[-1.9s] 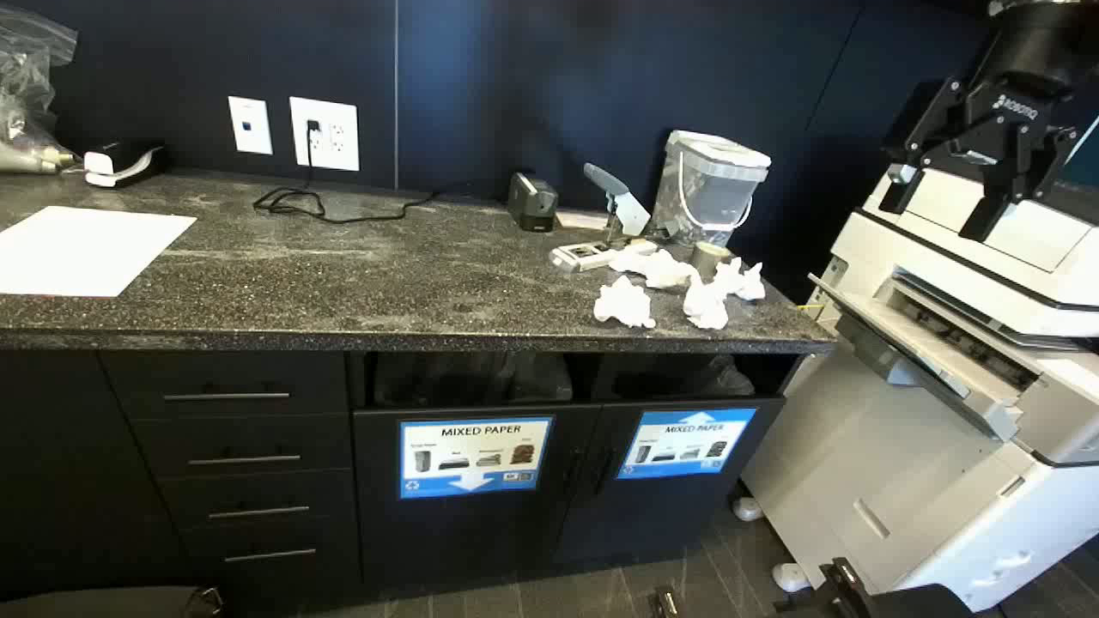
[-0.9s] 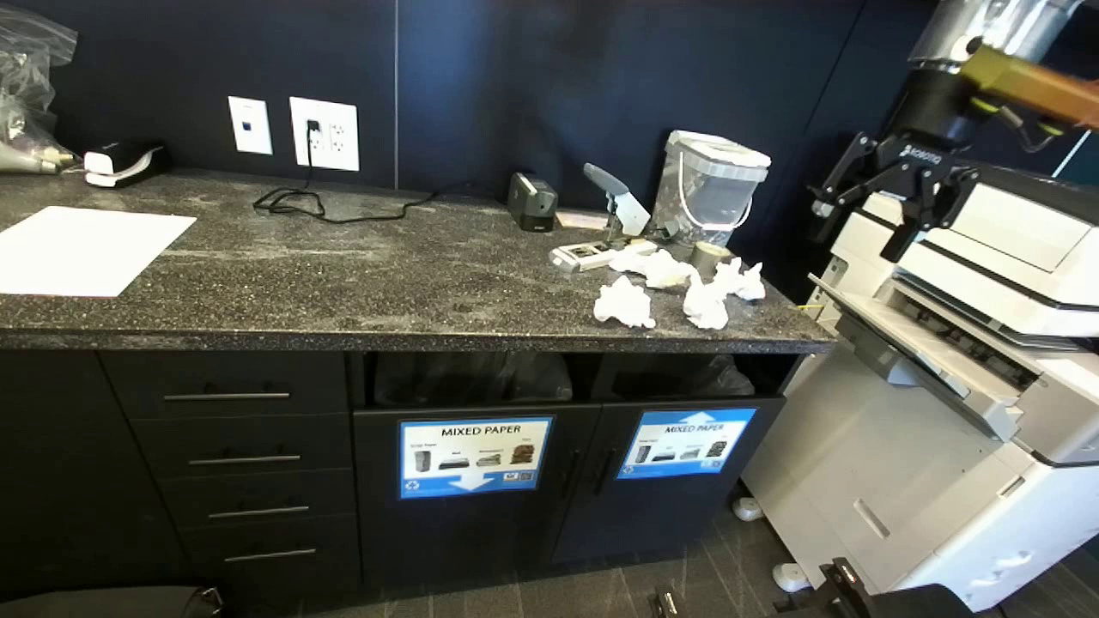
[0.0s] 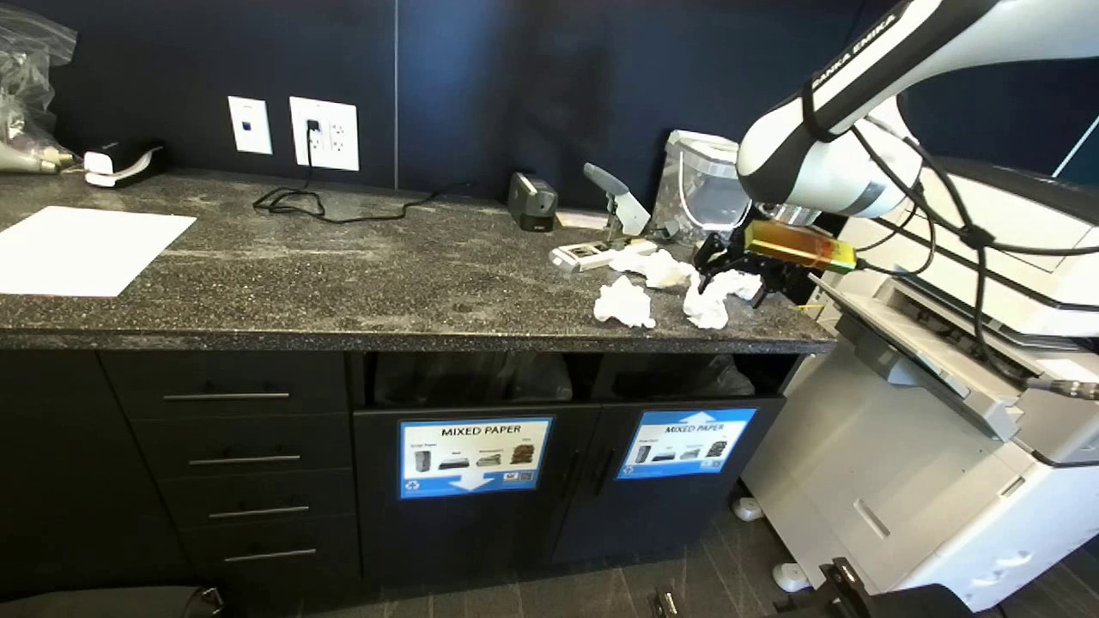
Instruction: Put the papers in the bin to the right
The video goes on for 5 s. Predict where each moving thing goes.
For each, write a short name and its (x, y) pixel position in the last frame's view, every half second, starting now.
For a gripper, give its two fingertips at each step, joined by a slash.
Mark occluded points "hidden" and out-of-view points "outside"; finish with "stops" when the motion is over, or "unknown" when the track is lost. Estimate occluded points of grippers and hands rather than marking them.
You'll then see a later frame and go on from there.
crumpled white paper: (706, 304) (706, 304) (708, 304) (711, 304) (712, 307) (712, 309) (716, 318) (729, 357) (724, 396) (697, 413) (681, 407)
gripper: (752, 303)/(703, 292) (735, 298)/(690, 288) (732, 306)/(689, 295) (732, 307)/(689, 297) (723, 309)/(696, 302) (713, 309)/(705, 308) (717, 319)/(709, 318) (732, 349)/(723, 347) (725, 400)/(716, 399) (693, 417)/(685, 415) (682, 390)/(675, 386)

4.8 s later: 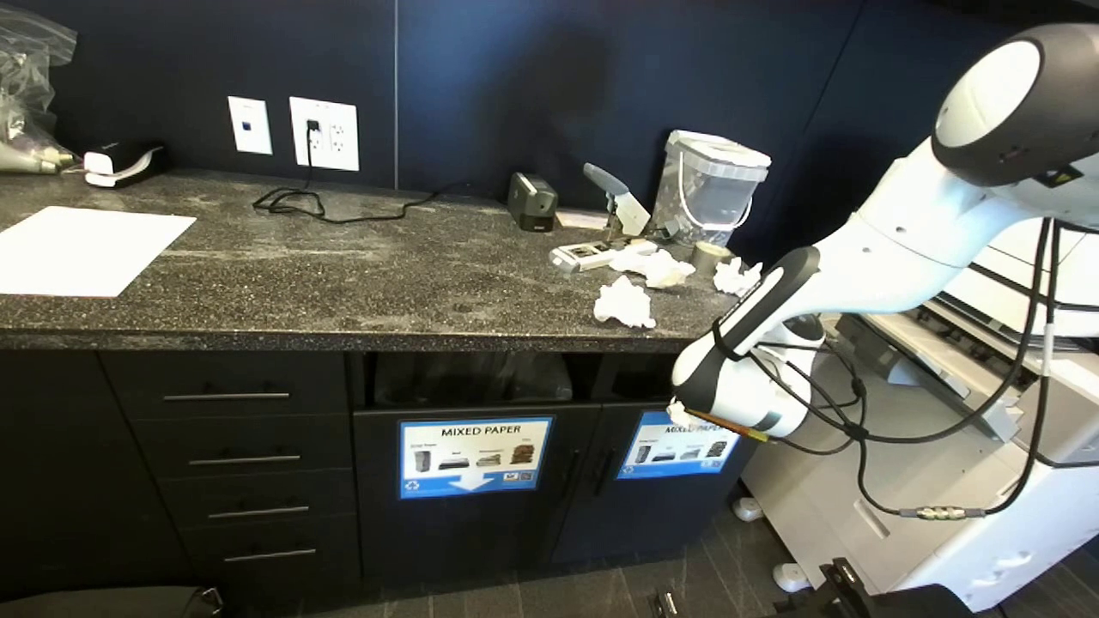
crumpled white paper: (683, 410) (678, 401) (672, 392) (664, 383) (659, 379) hidden hidden hidden hidden hidden hidden
gripper: (684, 404)/(676, 401) (681, 383)/(674, 378) (676, 387)/(670, 381) (666, 375)/(662, 370) (663, 377)/(649, 363) (665, 385)/(636, 368) (676, 385)/(643, 376) (680, 379)/(647, 378) (699, 386)/(663, 389) (701, 333)/(661, 334) (693, 266)/(648, 264)

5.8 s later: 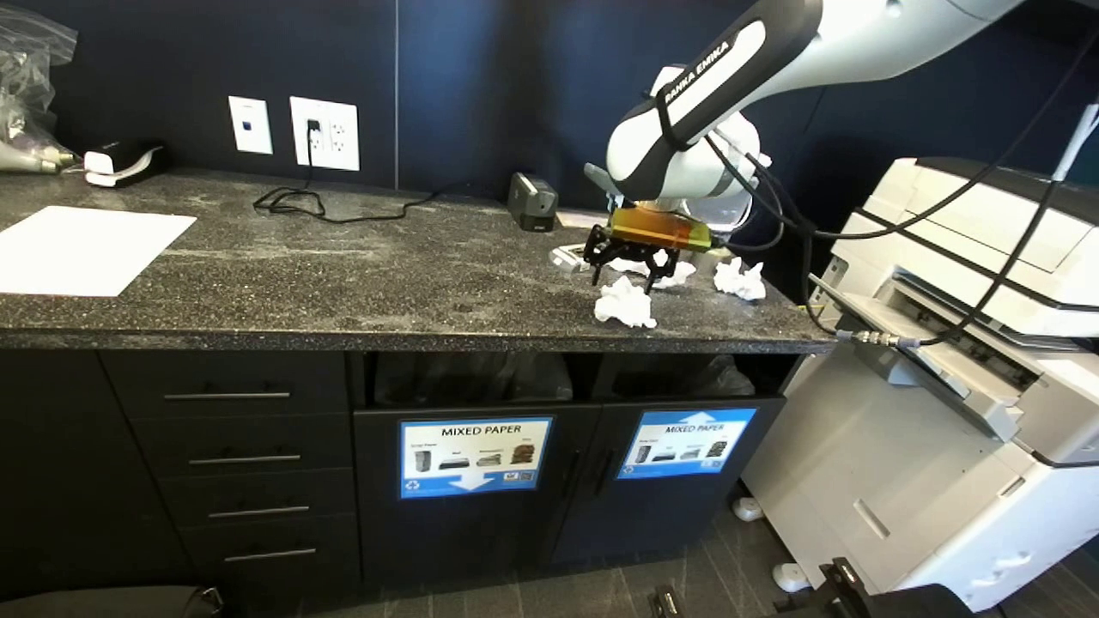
crumpled white paper: (623, 304) (627, 303) (631, 301) (634, 300) (634, 298) (635, 296) (639, 296) (645, 297) (654, 297) (663, 297) (689, 310)
gripper: (646, 290)/(598, 282) (644, 297)/(598, 291) (648, 306)/(603, 299) (650, 296)/(605, 289) (649, 274)/(604, 271) (659, 271)/(614, 270) (666, 284)/(622, 284) (670, 295)/(634, 294) (658, 299)/(646, 298) (662, 302)/(653, 302) (684, 313)/(676, 312)

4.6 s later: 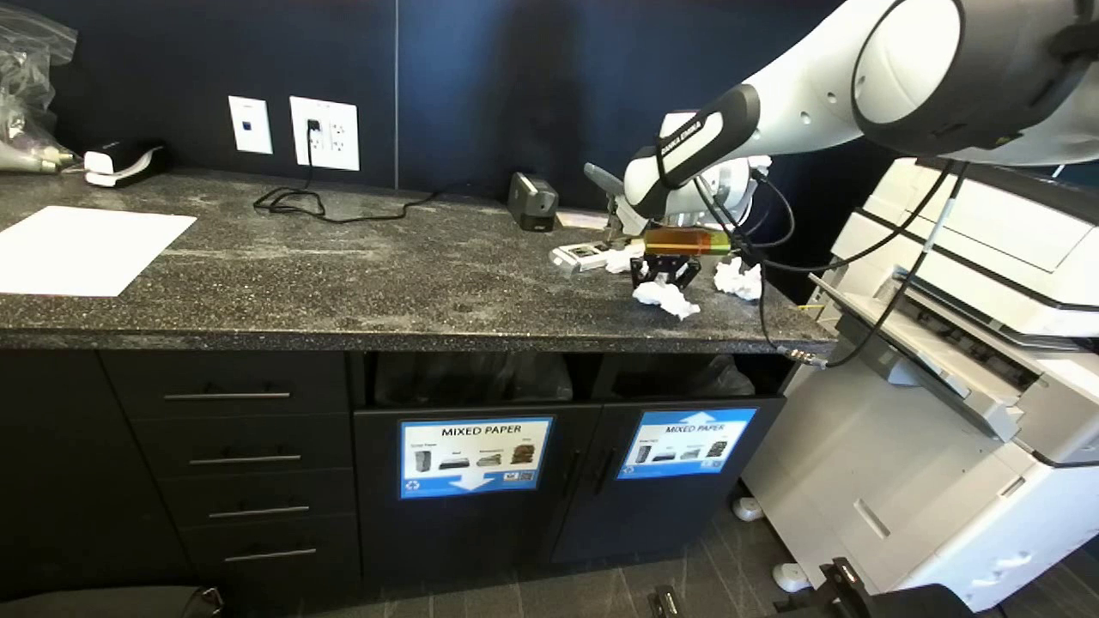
crumpled white paper: (665, 297) (695, 313) (710, 334) (716, 357) (698, 384) (692, 397) (687, 401) (665, 387) (651, 376) (649, 374) hidden
gripper: (665, 303)/(656, 302) (689, 316)/(681, 316) (703, 333)/(695, 332) (708, 368)/(699, 366) (688, 386)/(680, 384) (683, 407)/(675, 406) (682, 395)/(674, 393) (664, 377)/(656, 374) (660, 366)/(652, 363) (665, 370)/(658, 367) (671, 359)/(663, 356)

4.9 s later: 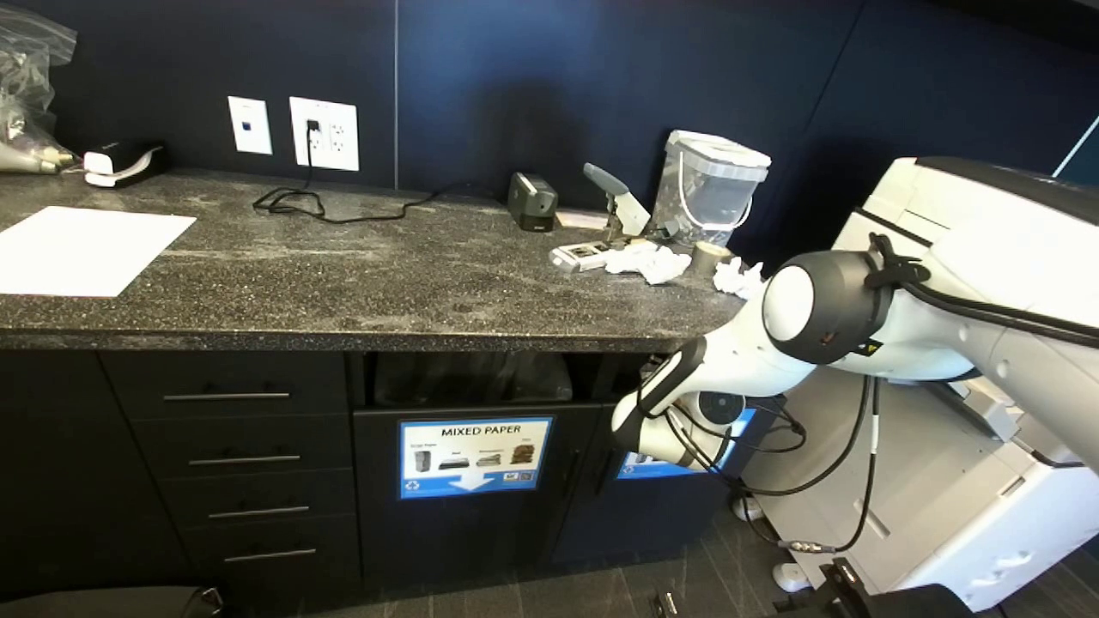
gripper: (670, 360)/(663, 357) (677, 363)/(658, 355) (676, 376)/(641, 365) (678, 372)/(643, 364) (686, 384)/(650, 380) (705, 374)/(666, 372) (714, 329)/(672, 327) (698, 223)/(655, 213) (679, 230)/(638, 221) (665, 247)/(627, 247) (667, 259)/(631, 264)

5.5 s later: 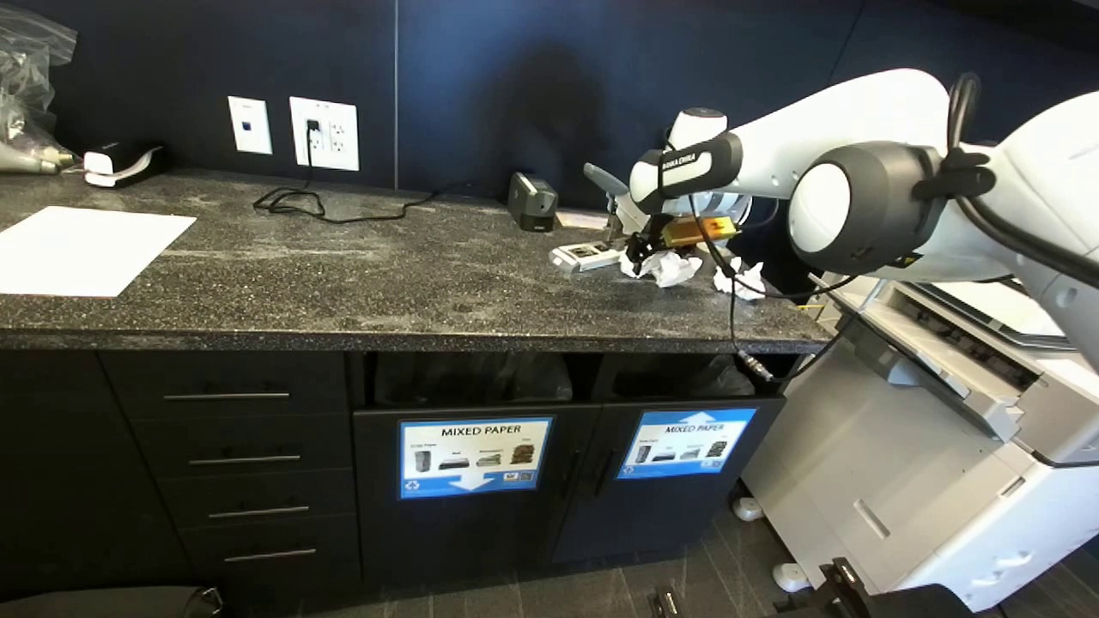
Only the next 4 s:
long crumpled white paper: (661, 266) (664, 268) (666, 270) (673, 273) (685, 277) (691, 279) (695, 286) (703, 298) (716, 318)
gripper: (674, 266)/(640, 272) (672, 270)/(647, 275) (665, 275)/(659, 276) (672, 283)/(669, 284) (688, 288)/(685, 288) (689, 289)/(686, 289) (690, 294)/(688, 294) (698, 308)/(695, 307) (710, 329)/(707, 328)

